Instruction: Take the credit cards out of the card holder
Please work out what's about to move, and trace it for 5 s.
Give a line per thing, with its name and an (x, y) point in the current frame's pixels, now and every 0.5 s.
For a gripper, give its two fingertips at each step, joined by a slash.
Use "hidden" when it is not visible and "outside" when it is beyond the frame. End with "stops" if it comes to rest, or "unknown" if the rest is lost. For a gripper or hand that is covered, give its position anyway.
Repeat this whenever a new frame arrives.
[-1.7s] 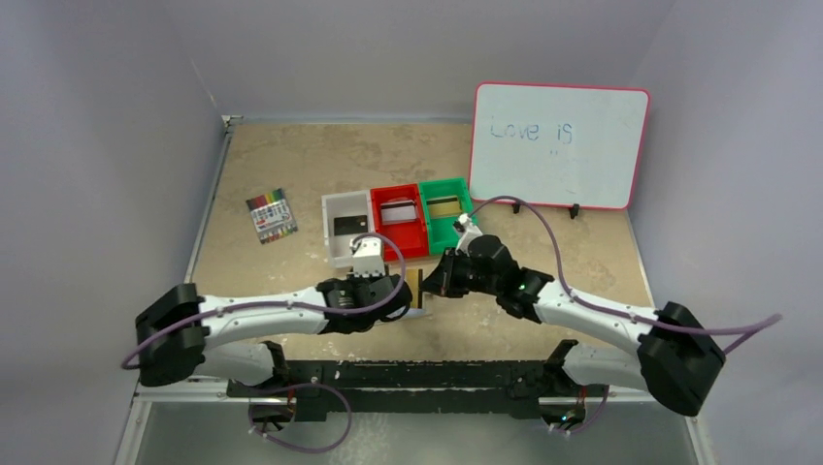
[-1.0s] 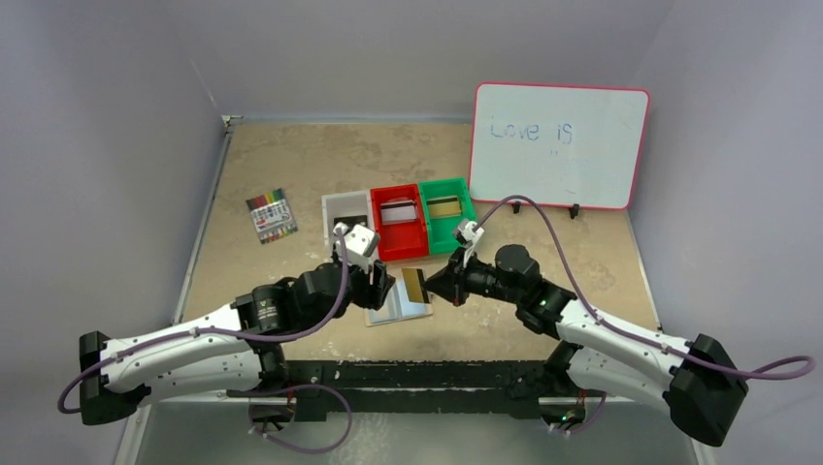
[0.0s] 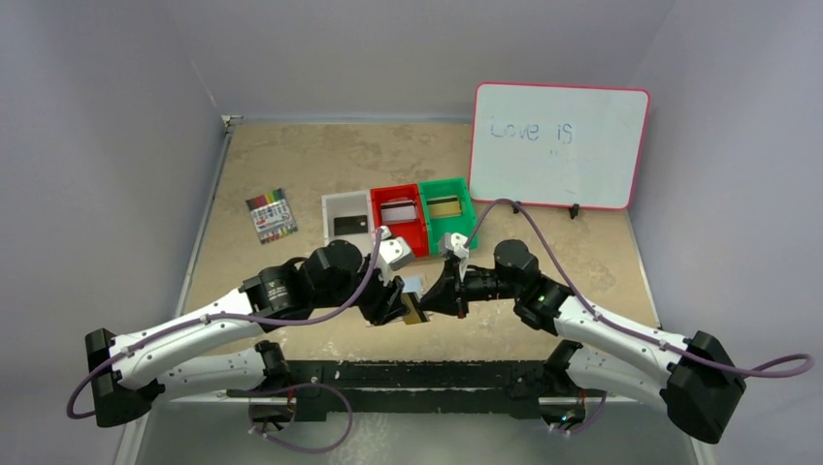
robot's right gripper: (416, 307)/(416, 307) (416, 309)/(416, 309) (416, 309)/(416, 309) (416, 312)/(416, 312) (416, 316)/(416, 299) (425, 303)/(432, 274) (424, 304)/(430, 279) (418, 308)/(419, 289) (417, 311)/(416, 299) (417, 312)/(416, 303) (415, 309)/(415, 309)

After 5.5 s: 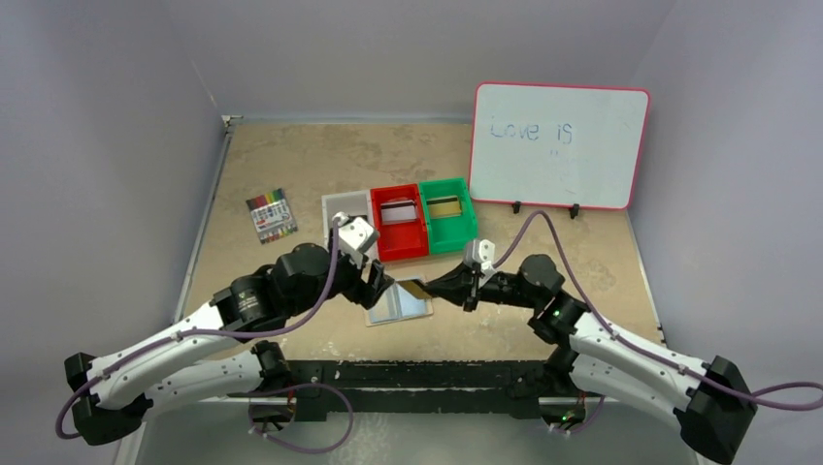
gold card with black stripe: (417, 289) (440, 235) (441, 221) (440, 207) (442, 209) hidden hidden hidden hidden hidden (444, 211)
robot's left gripper: (370, 260)/(392, 277) (305, 237)/(340, 244) (276, 243)/(315, 243) (289, 239)/(330, 238) (269, 239)/(311, 232) (274, 239)/(316, 235) stops
robot's right gripper: (423, 287)/(423, 287) (447, 240)/(447, 240) (449, 222)/(449, 222) (453, 196)/(453, 196) (446, 198)/(446, 198) (440, 193)/(440, 193) (442, 195)/(442, 195) (442, 197)/(442, 197) (442, 194)/(442, 193) stops

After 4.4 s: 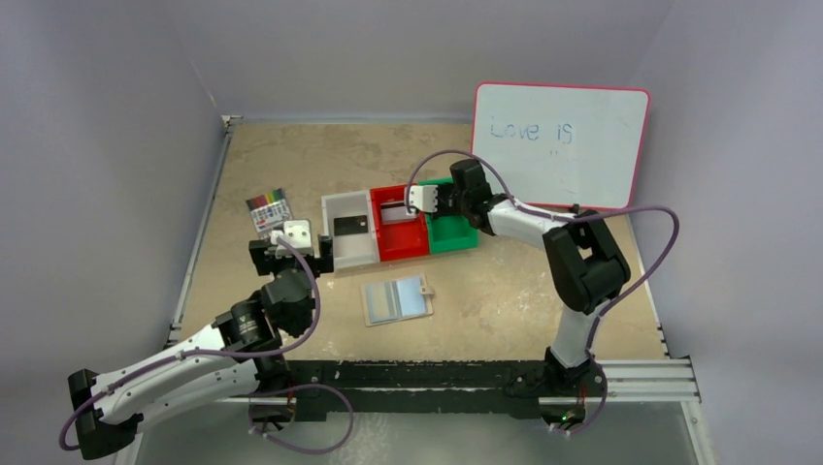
robot's left gripper: (275, 238)/(317, 234) (276, 238)/(318, 235) (277, 238)/(318, 235) (277, 238)/(319, 235) (277, 238)/(319, 235) (277, 238)/(318, 235) (277, 238)/(318, 235) (277, 238)/(318, 235) (274, 240)/(315, 235) (264, 243)/(305, 235) (243, 247)/(284, 230)
robot's right gripper: (440, 197)/(441, 190) (438, 189)/(438, 187) (435, 206)/(435, 206) (443, 223)/(443, 223) (447, 220)/(447, 220) (448, 212)/(448, 212) (448, 209)/(448, 209) (444, 203)/(444, 203) (450, 196)/(465, 195) (397, 277)/(415, 273) (367, 302)/(389, 296)

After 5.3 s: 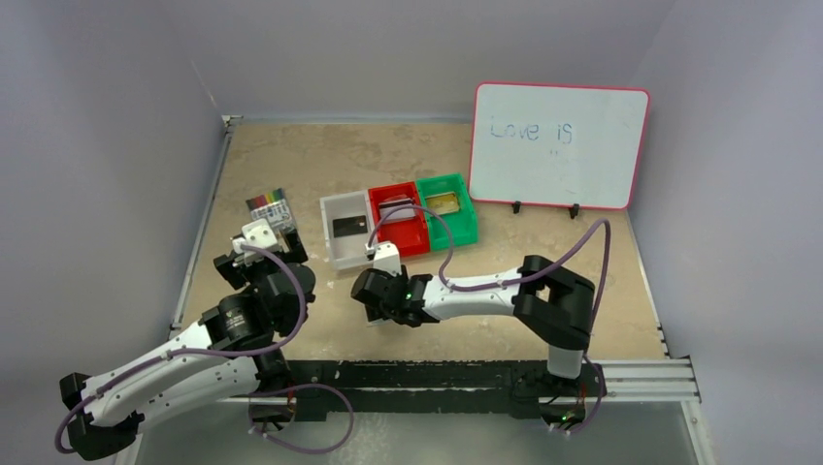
robot's left gripper: (238, 248)/(278, 229) (239, 248)/(280, 230) (253, 245)/(293, 228) (320, 261)/(356, 251) (364, 284)/(392, 273) (377, 292)/(399, 281) (388, 289)/(404, 279) (398, 293)/(412, 285) (413, 291)/(427, 284) (411, 292)/(425, 285) (405, 287)/(419, 280)
robot's right gripper: (372, 305)/(394, 299) (378, 300)/(389, 297) (382, 297)/(382, 297) (391, 286)/(391, 286) (391, 291)/(391, 291) (392, 293)/(392, 293) (397, 289)/(402, 290) (426, 281)/(434, 284) (441, 285)/(454, 290) (434, 288)/(450, 295) (422, 285)/(433, 298)

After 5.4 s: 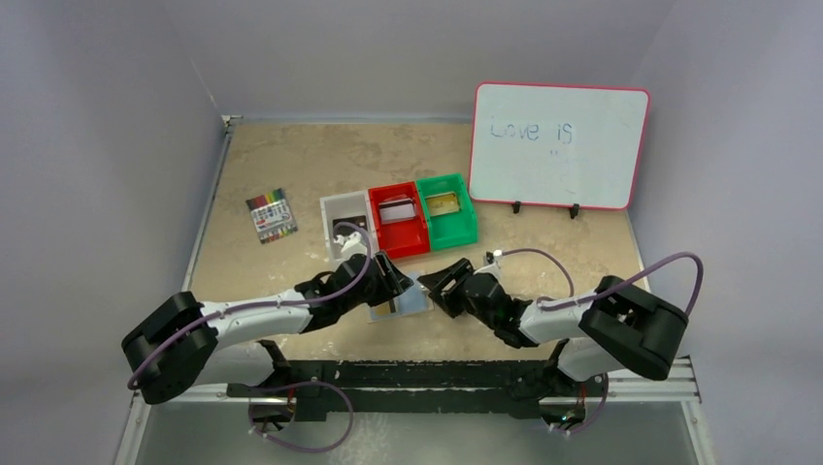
robot's left gripper: (398, 287)/(410, 280) (392, 293)/(404, 287) (380, 282)/(392, 276) (359, 288)/(373, 280) (357, 291)/(371, 283) (366, 297)/(379, 290) (370, 300)/(383, 294) (366, 299)/(379, 294) (370, 303)/(380, 299) (372, 303)/(382, 299) (377, 297)/(378, 297)
robot's right gripper: (420, 278)/(430, 293) (421, 272)/(428, 287) (417, 257)/(428, 267) (387, 278)/(399, 279) (384, 286)/(397, 285) (390, 297)/(397, 297) stops

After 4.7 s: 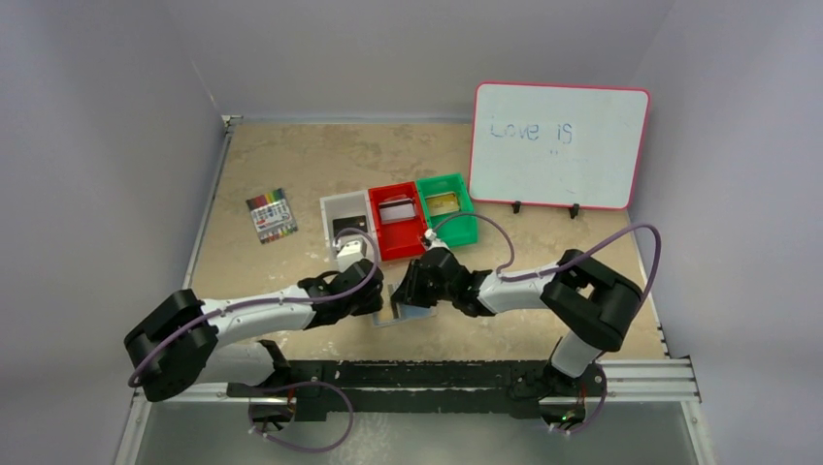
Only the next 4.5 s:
robot's right gripper: (392, 299)/(397, 300) (396, 298)/(404, 300) (402, 301)/(407, 304) (405, 295)/(409, 297) (403, 296)/(408, 298) (407, 298)/(410, 300) stops

